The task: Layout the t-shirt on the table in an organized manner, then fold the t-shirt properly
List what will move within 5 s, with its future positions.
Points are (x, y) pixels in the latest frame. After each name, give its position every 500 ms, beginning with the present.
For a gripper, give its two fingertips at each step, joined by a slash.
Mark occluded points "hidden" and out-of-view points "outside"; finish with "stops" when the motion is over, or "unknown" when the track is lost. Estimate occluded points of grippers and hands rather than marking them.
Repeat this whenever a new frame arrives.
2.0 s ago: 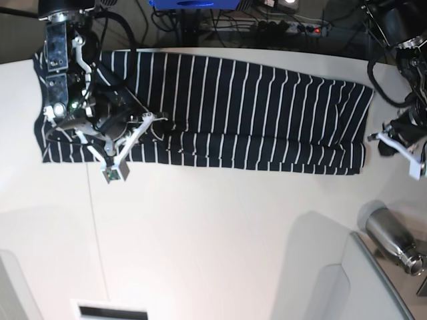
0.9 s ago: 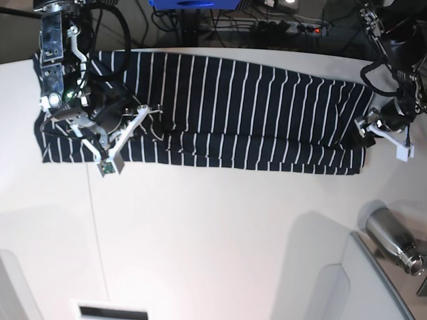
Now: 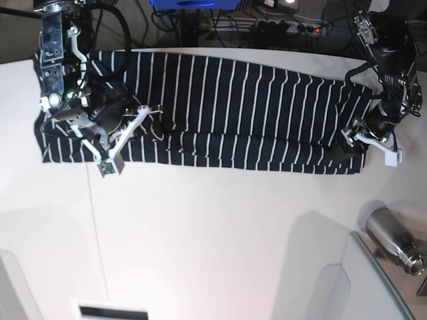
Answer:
navy white-striped t-shirt: (199, 113) (197, 113) (217, 116) (213, 117) (198, 115) stops
robot's left gripper: (351, 142)/(332, 152) (337, 139)/(335, 139) (379, 156)/(377, 156) (317, 151)/(315, 150) (249, 145)/(246, 144) (243, 139)/(241, 138) (232, 144)/(230, 144) (233, 148)/(230, 147) (215, 145)/(192, 134) (178, 153)/(155, 136) (281, 170)/(281, 170)
robot's right gripper: (142, 139)/(142, 139) (142, 138)/(142, 138) (142, 138)/(142, 138) (143, 139)/(142, 139) (124, 142)/(123, 142) stops

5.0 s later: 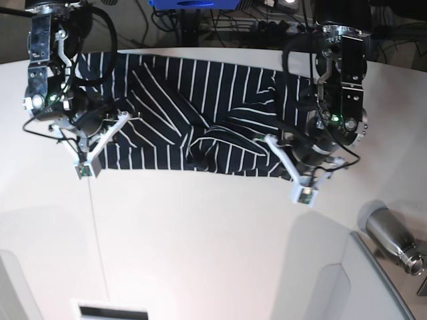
navy white-striped t-shirt: (196, 115) (196, 116) (196, 116) (196, 116) (196, 116) (196, 116) (194, 117) (190, 118) (179, 123) stops
robot's left gripper: (281, 170)/(281, 170) (281, 146)/(281, 146) (230, 108)/(230, 108) (299, 140)/(299, 140) (392, 99)/(392, 99) (392, 97)/(392, 97) (391, 97)/(391, 97) (387, 92)/(386, 92) (387, 93)/(387, 93) (370, 109)/(370, 109) (368, 121)/(368, 121)
robot's right gripper: (122, 143)/(122, 143) (122, 143)/(122, 143) (123, 145)/(122, 145) (152, 149)/(152, 150) (220, 156)/(197, 165) (210, 164)/(188, 169) (207, 162)/(185, 166) (189, 162)/(188, 162) (179, 160)/(168, 160) (121, 164)/(96, 158) (69, 123)/(57, 110)

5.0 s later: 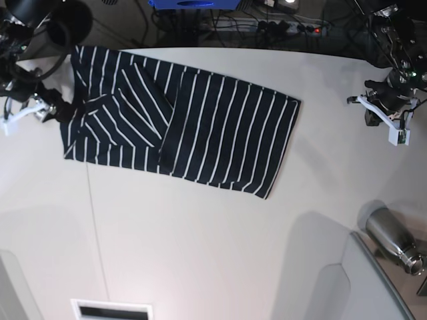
navy white-striped t-shirt: (179, 123) (179, 123) (179, 123) (178, 123) (173, 127) (167, 133) (181, 134) (196, 135) (203, 136) (210, 137) (215, 136)
robot's left gripper: (368, 121)/(368, 121) (344, 126)/(343, 126) (309, 147)/(309, 147) (285, 146)/(285, 146) (270, 143)/(270, 143) (233, 137)/(233, 137) (233, 137)/(233, 137) (238, 134)/(237, 134) (241, 135)/(241, 135) (251, 134)/(250, 134) (260, 139)/(260, 138)
robot's right gripper: (69, 123)/(57, 110) (84, 109)/(69, 99) (115, 113)/(100, 105) (128, 114)/(115, 109) (115, 121)/(114, 120) (147, 146)/(145, 145) (190, 153)/(188, 153) (202, 144)/(200, 144) (227, 147)/(210, 147) (243, 147)/(220, 145) (257, 138)/(234, 139)

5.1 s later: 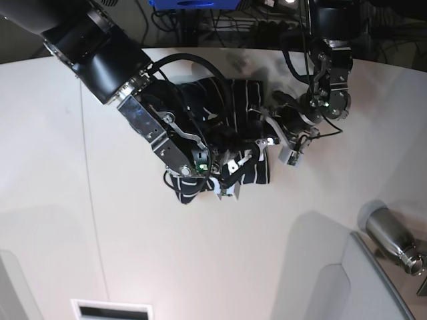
navy white-striped t-shirt: (216, 135) (214, 137) (215, 139) (217, 142) (218, 142) (218, 142) (218, 142) (218, 142) (221, 142) (232, 142) (247, 121)
robot's left gripper: (259, 138)/(259, 138) (260, 139)/(260, 139) (288, 145)/(288, 145) (308, 144)/(308, 144) (317, 135)/(317, 135) (334, 95)/(334, 95) (346, 132)/(327, 130) (277, 136)/(254, 139) (249, 132)/(233, 134) (254, 135)/(253, 135) (270, 125)/(268, 123)
robot's right gripper: (257, 139)/(233, 140) (266, 135)/(242, 137) (287, 139)/(262, 145) (260, 173)/(234, 173) (217, 139)/(217, 139) (211, 116)/(210, 116) (150, 124)/(149, 124) (142, 121)/(141, 121) stops

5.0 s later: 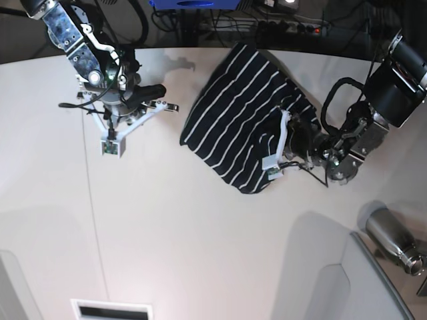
navy white-striped t-shirt: (248, 120) (241, 137) (236, 147) (229, 148) (203, 145) (183, 141) (183, 139) (183, 136) (183, 135) (182, 134) (182, 130)
robot's left gripper: (270, 126)/(269, 124) (255, 160)/(255, 157) (246, 162)/(246, 159) (240, 161)/(239, 158) (198, 150)/(198, 147) (194, 152)/(194, 149) (196, 162)/(192, 148) (202, 188)/(194, 156) (217, 202)/(215, 198) (217, 124)/(217, 124) (214, 106)/(214, 106)
robot's right gripper: (142, 124)/(141, 124) (142, 124)/(141, 124) (142, 123)/(141, 123) (143, 126)/(142, 126) (121, 129)/(121, 129) (122, 129)/(121, 129) (122, 129)/(121, 129) (123, 129)/(122, 129) (141, 130)/(141, 130) (169, 109)/(168, 109) (150, 110)/(149, 110)

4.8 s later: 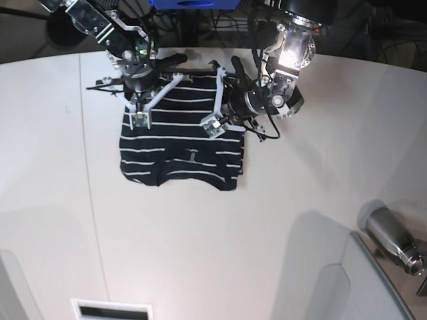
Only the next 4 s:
robot's left gripper: (214, 107)/(214, 107) (218, 127)/(218, 127) (252, 146)/(252, 146) (334, 87)/(334, 87) outside outside (276, 18)/(276, 18) (275, 37)/(275, 37) (261, 21)/(261, 21)
robot's right gripper: (154, 105)/(153, 105) (159, 112)/(158, 112) (119, 133)/(118, 133) (37, 66)/(36, 66) outside (88, 12)/(88, 13) (100, 9)/(99, 9) (100, 20)/(99, 20) (96, 13)/(96, 13)

